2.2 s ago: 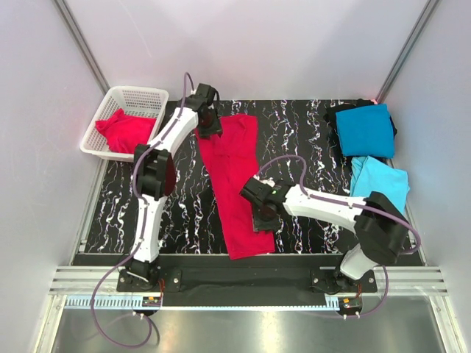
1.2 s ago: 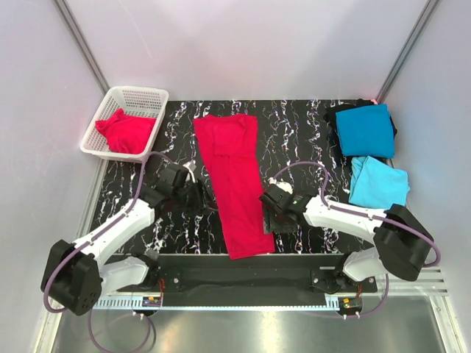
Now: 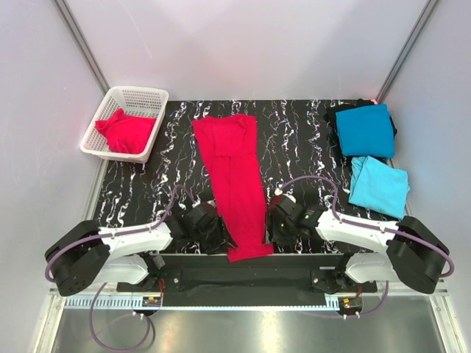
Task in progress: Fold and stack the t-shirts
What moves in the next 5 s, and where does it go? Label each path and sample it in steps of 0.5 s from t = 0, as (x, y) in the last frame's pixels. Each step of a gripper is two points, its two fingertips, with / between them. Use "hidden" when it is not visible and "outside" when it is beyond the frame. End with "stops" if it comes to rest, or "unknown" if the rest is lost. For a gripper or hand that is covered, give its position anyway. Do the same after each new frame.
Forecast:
red t-shirt: (234, 182) (233, 182) (233, 182) (232, 180) (232, 174) (231, 165) (231, 160) (231, 153) stops
left gripper: (236, 246)/(229, 249) (231, 247)/(227, 249) (228, 249)/(226, 251) (226, 244)/(223, 246) (223, 228)/(220, 231) (217, 200)/(214, 201) (220, 178)/(216, 179) (218, 164)/(212, 166) (214, 158)/(200, 163) (211, 159)/(198, 163) (217, 164)/(207, 168)
right gripper: (266, 243)/(275, 245) (263, 245)/(270, 247) (263, 247)/(267, 248) (262, 244)/(265, 245) (260, 233)/(263, 234) (256, 200)/(259, 201) (252, 171)/(256, 172) (252, 157)/(259, 157) (251, 151)/(264, 151) (259, 158)/(272, 158) (255, 157)/(267, 158)

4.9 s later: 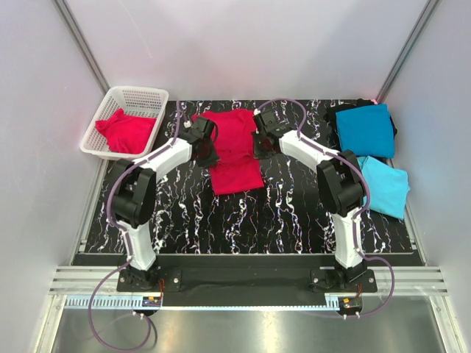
left gripper: (217, 163)/(206, 168) (219, 167)/(210, 171) (220, 164)/(214, 166) (218, 147)/(212, 149) (217, 148)/(209, 151) (218, 155)/(206, 159) (215, 165)/(201, 169) (218, 180)/(204, 184) (218, 188)/(207, 191) (221, 188)/(211, 191) (222, 188)/(215, 191)
right gripper: (256, 157)/(268, 158) (250, 157)/(260, 157) (250, 160)/(257, 160) (249, 160)/(256, 160) (249, 155)/(258, 155) (249, 150)/(261, 149) (255, 152)/(269, 150) (263, 180)/(276, 180) (261, 192)/(272, 191) (259, 193)/(269, 192) (260, 191)/(267, 190)

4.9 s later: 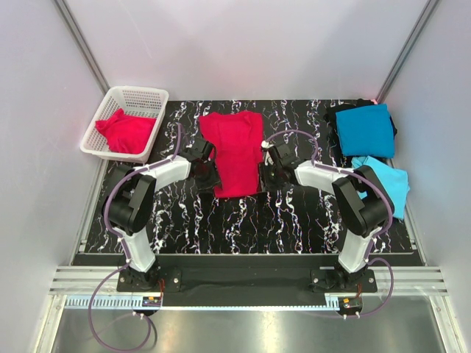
red t-shirt: (235, 153) (235, 153) (236, 155) (237, 159) (239, 163) (240, 184) (240, 184) (243, 175) (245, 167) (244, 155) (244, 155)
left gripper: (222, 188)/(214, 191) (222, 189)/(217, 191) (220, 192)/(217, 194) (218, 196)/(215, 198) (214, 200)/(212, 202) (210, 224)/(208, 225) (210, 216)/(208, 218) (216, 184)/(213, 186) (213, 149)/(210, 151) (207, 140)/(199, 143) (202, 132)/(187, 138)
right gripper: (260, 191)/(267, 190) (260, 190)/(265, 190) (261, 192)/(264, 192) (261, 196)/(264, 196) (261, 200)/(264, 201) (260, 224)/(263, 225) (262, 220)/(265, 222) (268, 186)/(271, 187) (263, 151)/(267, 151) (260, 137)/(272, 137) (261, 132)/(279, 132)

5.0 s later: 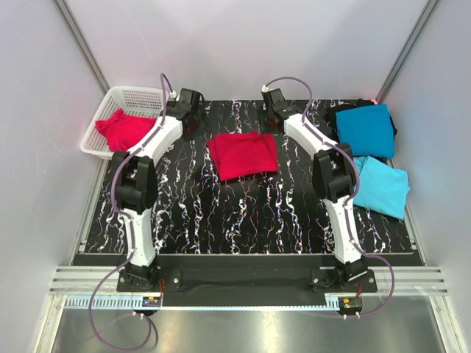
red t-shirt: (244, 155) (244, 155) (244, 155) (252, 162) (250, 165) (249, 167) (249, 167) (250, 167) (251, 169) (254, 176) (257, 187)
left gripper: (202, 132)/(187, 138) (232, 146)/(214, 151) (233, 151)/(216, 156) (232, 149)/(215, 152) (227, 151)/(210, 156) (227, 148)/(207, 153) (228, 155)/(207, 160) (244, 170)/(223, 174) (243, 181)/(224, 184) (243, 189)/(224, 192) (245, 203)/(224, 205)
right gripper: (261, 132)/(279, 132) (263, 145)/(280, 144) (257, 168)/(274, 164) (266, 181)/(282, 178) (264, 211)/(281, 206) (260, 190)/(280, 187) (261, 164)/(279, 163) (262, 167)/(279, 165) (263, 172)/(280, 169) (268, 181)/(284, 179) (270, 194)/(287, 193)

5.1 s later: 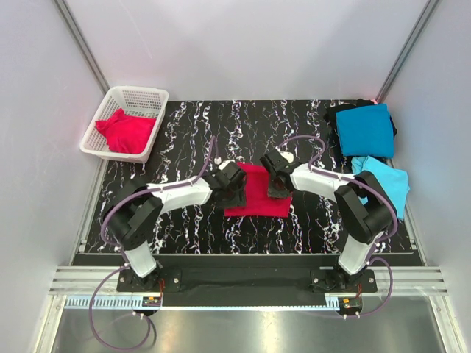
red t-shirt: (258, 190) (253, 197) (252, 198) (252, 198) (252, 198) (252, 198) (253, 197) (257, 192) stops
left gripper: (245, 207)/(224, 209) (238, 203)/(218, 205) (232, 183)/(212, 186) (235, 174)/(215, 178) (238, 166)/(220, 172) (236, 172)/(223, 176) (234, 177)/(225, 180) (236, 174)/(227, 177) (236, 174)/(227, 177) (238, 176)/(221, 179) (248, 187)/(227, 188)
right gripper: (270, 198)/(288, 197) (270, 176)/(289, 175) (266, 182)/(284, 180) (266, 176)/(284, 176) (266, 170)/(285, 170) (265, 177)/(282, 176) (268, 181)/(281, 181) (271, 172)/(284, 170) (268, 163)/(284, 161) (271, 166)/(288, 165) (269, 168)/(287, 167)

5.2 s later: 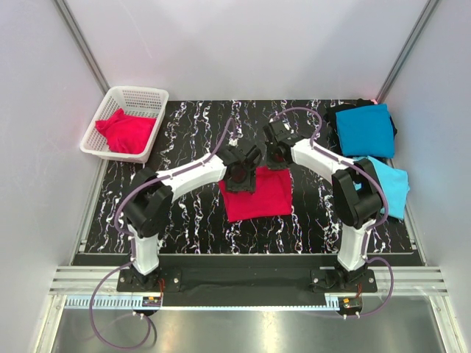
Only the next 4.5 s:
red t-shirt: (257, 193) (257, 194) (258, 192) (263, 191) (268, 195) (266, 200) stops
left gripper: (252, 192)/(230, 192) (252, 200)/(233, 200) (253, 201)/(234, 201) (258, 204)/(239, 204) (264, 209)/(244, 208) (260, 201)/(237, 200) (253, 188)/(231, 189) (253, 183)/(231, 184) stops
right gripper: (269, 169)/(286, 168) (266, 169)/(283, 167) (263, 166)/(279, 163) (262, 155)/(278, 153) (267, 147)/(283, 144) (280, 135)/(298, 134) (288, 167)/(305, 166) (284, 180)/(301, 178) (280, 183)/(296, 181) (280, 187)/(297, 186)

